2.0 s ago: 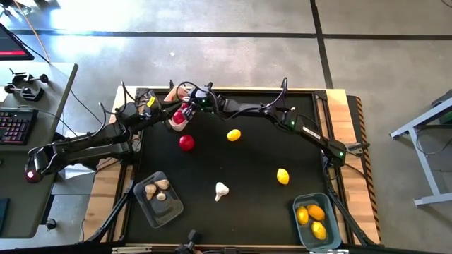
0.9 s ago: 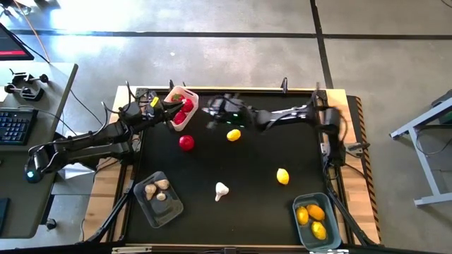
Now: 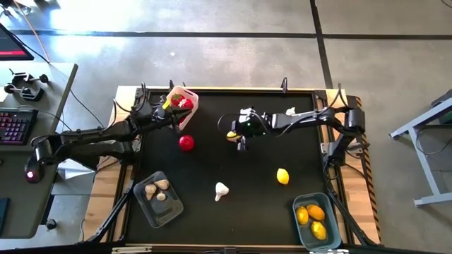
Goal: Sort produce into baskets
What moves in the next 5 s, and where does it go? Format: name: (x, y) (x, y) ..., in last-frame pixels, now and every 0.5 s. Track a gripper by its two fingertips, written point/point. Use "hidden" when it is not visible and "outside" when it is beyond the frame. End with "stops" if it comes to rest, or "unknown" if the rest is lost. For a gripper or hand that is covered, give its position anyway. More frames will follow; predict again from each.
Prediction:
yellow lemon: (234, 135) (234, 135) (236, 137) (254, 149) (286, 188) hidden hidden hidden hidden hidden (307, 233)
right gripper: (234, 141)/(232, 129) (234, 140)/(233, 130) (237, 142)/(235, 131) (255, 154)/(252, 143) (288, 192)/(283, 182) (304, 217)/(297, 209) (307, 224)/(298, 218) (310, 231)/(299, 226) (303, 206)/(294, 200) (289, 160)/(284, 151) (278, 122)/(276, 110)

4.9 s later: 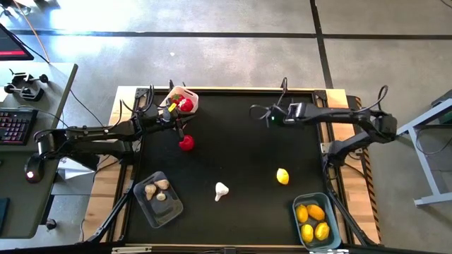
white garlic bulb: hidden hidden hidden hidden hidden hidden (268, 111) (241, 124) (231, 129) (230, 132) (230, 134)
left gripper: (196, 115)/(194, 118) (196, 115)/(194, 118) (196, 115)/(194, 118) (196, 115)/(194, 118) (196, 115)/(194, 118) (196, 115)/(194, 118) (196, 115)/(194, 118) (195, 117)/(194, 122) (202, 123)/(201, 133) (220, 127)/(219, 136) (225, 130)/(224, 137)
right gripper: (278, 123)/(276, 111) (277, 117)/(277, 106) (278, 116)/(278, 104) (283, 117)/(283, 106) (286, 117)/(286, 108) (287, 116)/(287, 109) (274, 115)/(274, 109) (243, 127)/(243, 121) (233, 132)/(234, 126) (231, 134)/(232, 129) (231, 137)/(231, 131)

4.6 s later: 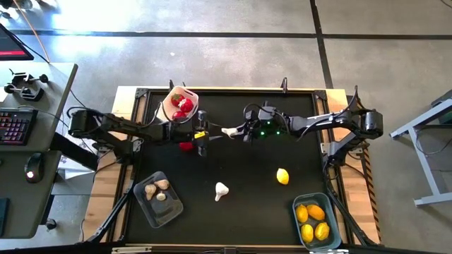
white garlic bulb: (230, 132) (230, 135) (230, 137) (228, 138) (213, 148) (182, 180) (165, 199) (158, 203) (159, 207) (168, 212) (168, 212)
left gripper: (224, 127)/(223, 136) (225, 131)/(225, 137) (226, 135)/(226, 138) (225, 136)/(225, 139) (209, 145)/(208, 148) (179, 176)/(177, 179) (165, 195)/(160, 198) (162, 199)/(155, 201) (165, 199)/(156, 202) (185, 178)/(175, 187) (201, 154)/(196, 159)
right gripper: (231, 135)/(232, 129) (231, 137)/(231, 131) (230, 140)/(231, 134) (229, 140)/(229, 130) (228, 139)/(228, 126) (227, 137)/(228, 125) (227, 136)/(228, 123) (227, 133)/(229, 120) (230, 131)/(233, 117) (240, 130)/(243, 119) (256, 151)/(257, 140)

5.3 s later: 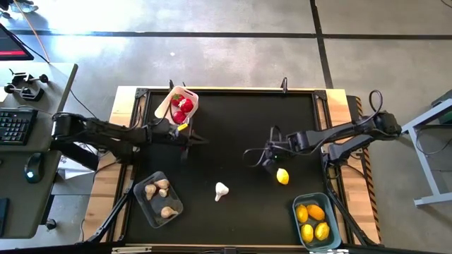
round red fruit: hidden hidden hidden (187, 143) (189, 143) (193, 144) (202, 145) (203, 144) (203, 143) (206, 143) (210, 143)
left gripper: (208, 141)/(208, 143) (202, 140)/(199, 144) (196, 139)/(190, 145) (192, 137)/(184, 146) (194, 137)/(184, 145) (195, 137)/(186, 145) (197, 138)/(189, 145) (202, 137)/(192, 145) (207, 136)/(196, 145) (211, 136)/(200, 145) (214, 137)/(204, 145)
right gripper: (266, 166)/(266, 155) (261, 156)/(262, 145) (257, 147)/(259, 135) (254, 140)/(256, 127) stops

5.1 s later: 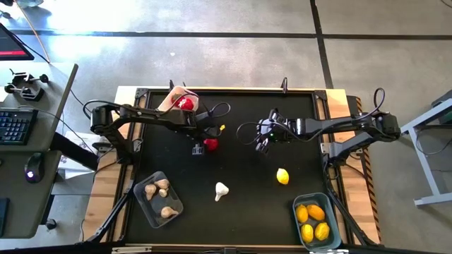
round red fruit: (210, 143) (210, 143) (207, 140) (193, 126) (174, 111) (167, 111) stops
left gripper: (215, 137)/(205, 145) (214, 137)/(205, 145) (211, 134)/(201, 142) (198, 121)/(187, 128) (179, 107)/(168, 114) (174, 108)/(162, 113) (177, 109)/(166, 114) (188, 110)/(180, 115) (186, 111)/(178, 118) (181, 112)/(173, 120) (177, 112)/(167, 122)

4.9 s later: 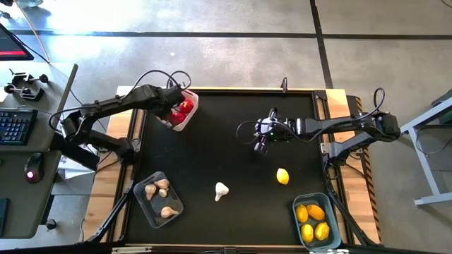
yellow lemon: (282, 176) (282, 176) (282, 176) (282, 176) (282, 176) (283, 177) (283, 179) (282, 186) (280, 200) (298, 212) (312, 222)
left gripper: (177, 112)/(168, 122) (175, 113)/(166, 122) (177, 112)/(169, 119) (182, 111)/(176, 119) (190, 133)/(185, 139) (198, 151)/(194, 155) (202, 157)/(200, 160) stops
right gripper: (254, 137)/(256, 126) (253, 136)/(255, 124) (248, 134)/(252, 124) (248, 141)/(250, 134) (263, 167)/(263, 156) (277, 183)/(275, 171) (283, 184)/(282, 174) (281, 191)/(284, 181) (278, 204)/(283, 195) (299, 216)/(297, 208) (315, 226)/(308, 217)

